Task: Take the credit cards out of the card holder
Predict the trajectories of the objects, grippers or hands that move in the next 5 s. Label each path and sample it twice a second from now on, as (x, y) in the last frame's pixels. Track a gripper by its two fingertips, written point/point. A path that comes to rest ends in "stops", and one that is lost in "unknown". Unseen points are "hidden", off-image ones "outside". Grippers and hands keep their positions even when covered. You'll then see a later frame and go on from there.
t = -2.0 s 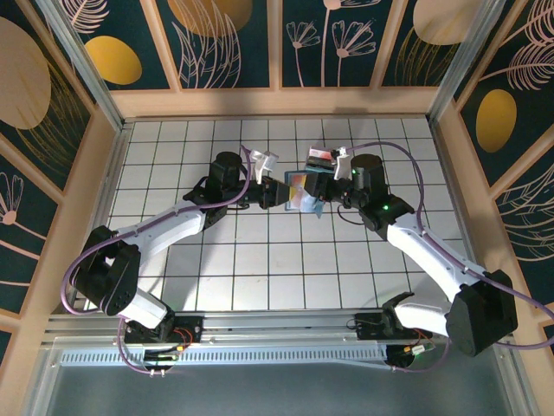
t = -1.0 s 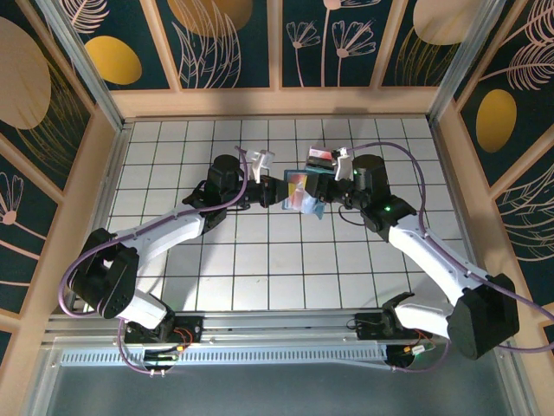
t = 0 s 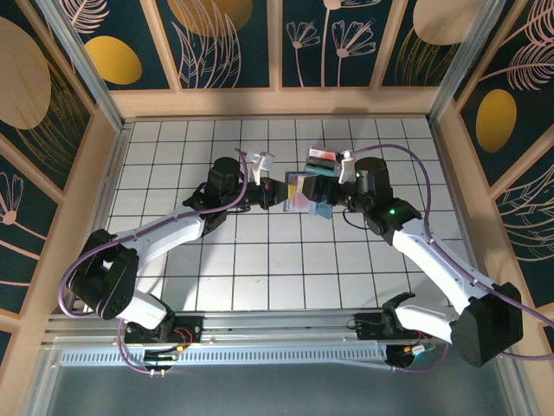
blue card holder: (308, 193) (307, 195) (306, 194) (305, 193) (302, 209) (299, 227) (298, 233) (296, 235) stops
red and white credit card: (299, 192) (297, 194) (296, 194) (293, 193) (290, 208) (288, 225) (288, 231) stops
robot's left gripper: (294, 186)/(294, 186) (294, 189)/(294, 189) (292, 188)/(292, 188) (288, 187)/(288, 187) (285, 202)/(286, 202) (285, 220)/(285, 220) (282, 226)/(286, 225) (262, 216)/(276, 214) (278, 219)/(286, 219) (276, 230)/(279, 230) (278, 229)/(279, 229)
robot's right gripper: (301, 183)/(320, 181) (296, 183)/(317, 182) (297, 181)/(315, 181) (310, 184)/(331, 185) (335, 187)/(352, 190) (318, 201)/(327, 203) (300, 218)/(301, 218) (300, 224)/(300, 224) (300, 222)/(302, 222) (291, 228)/(295, 229) (288, 228)/(293, 230)

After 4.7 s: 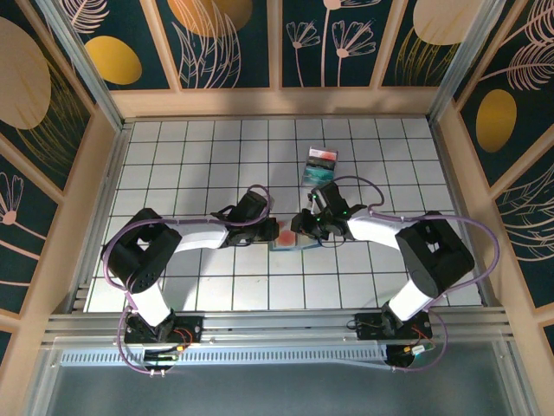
robot's right gripper: (289, 228)/(294, 229) (288, 228)/(294, 230) (287, 229)/(291, 230) (287, 228)/(289, 230) (284, 228)/(288, 230) (283, 227)/(286, 229) (281, 225)/(283, 226) (279, 228)/(281, 230) (282, 226)/(283, 227) (288, 228)/(288, 228) (292, 225)/(292, 225)

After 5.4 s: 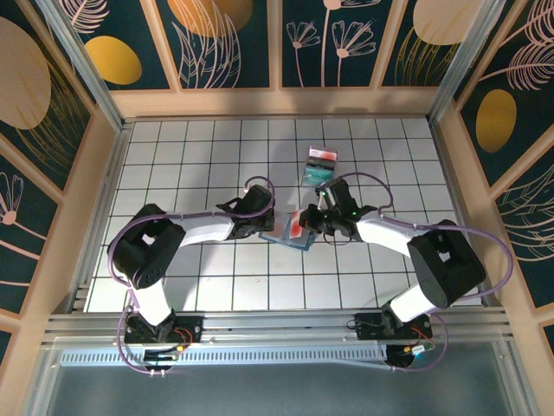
red and white credit card: (297, 224) (305, 179) (319, 153) (321, 153) stops
robot's left gripper: (268, 217)/(269, 217) (259, 206)/(278, 205) (238, 193)/(267, 189) (217, 191)/(246, 183) stops
robot's right gripper: (297, 221)/(297, 221) (305, 179)/(305, 179) (319, 151)/(319, 151) (318, 143)/(318, 143) (318, 151)/(318, 151) (321, 150)/(321, 150) (322, 151)/(322, 151) (319, 155)/(319, 155) (315, 157)/(315, 157) (321, 155)/(321, 155) (323, 152)/(323, 152)

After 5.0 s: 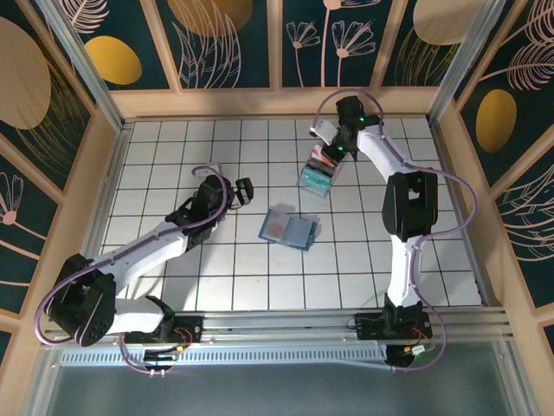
robot's left gripper: (216, 188)/(244, 179) (217, 187)/(245, 178) (218, 185)/(246, 176) (217, 183)/(245, 174) (226, 192)/(250, 185) (219, 208)/(245, 197) (210, 207)/(235, 193) (206, 207)/(232, 192) (205, 205)/(230, 191) (223, 203)/(249, 195) (234, 205)/(259, 199)
robot's right gripper: (323, 152)/(323, 152) (324, 156)/(324, 156) (324, 156)/(327, 152) (322, 145)/(329, 141) (297, 206)/(305, 205) (258, 222)/(273, 219) (263, 226)/(278, 223) (265, 228)/(277, 225) (273, 227)/(273, 227) (281, 231)/(282, 230) (285, 226)/(292, 225)

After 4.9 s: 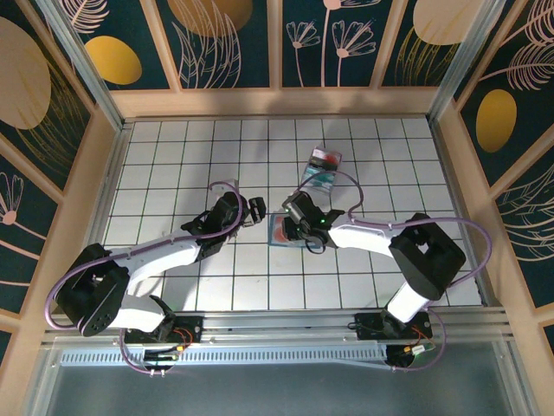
robot's left gripper: (234, 205)/(259, 199) (241, 209)/(263, 206) (271, 219)/(288, 220) (287, 224)/(303, 227) (304, 226)/(316, 230) (295, 211)/(314, 215) (247, 204)/(277, 203) (243, 214)/(273, 213) (240, 222)/(269, 222) stops
robot's right gripper: (284, 227)/(291, 226) (290, 228)/(298, 227) (300, 229)/(308, 229) (325, 217)/(332, 218) (336, 213)/(343, 215) (336, 207)/(342, 209) (305, 214)/(310, 216) (289, 222)/(292, 223) (283, 226)/(289, 227) stops

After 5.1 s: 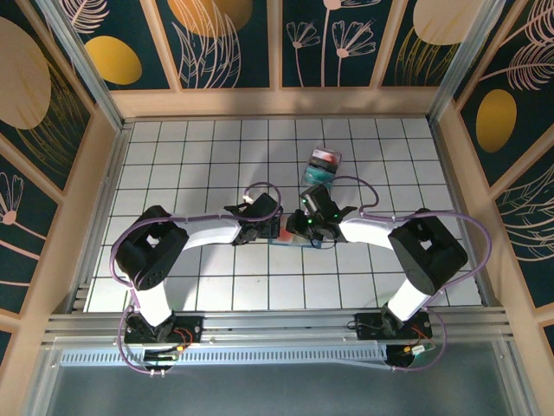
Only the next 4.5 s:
robot's left gripper: (244, 223)/(273, 223) (244, 223)/(273, 223) (243, 223)/(272, 223) (243, 223)/(272, 223) (244, 223)/(273, 223) (244, 223)/(273, 223) (244, 223)/(273, 223) (244, 223)/(273, 222) (247, 212)/(277, 211) (251, 216)/(279, 217)

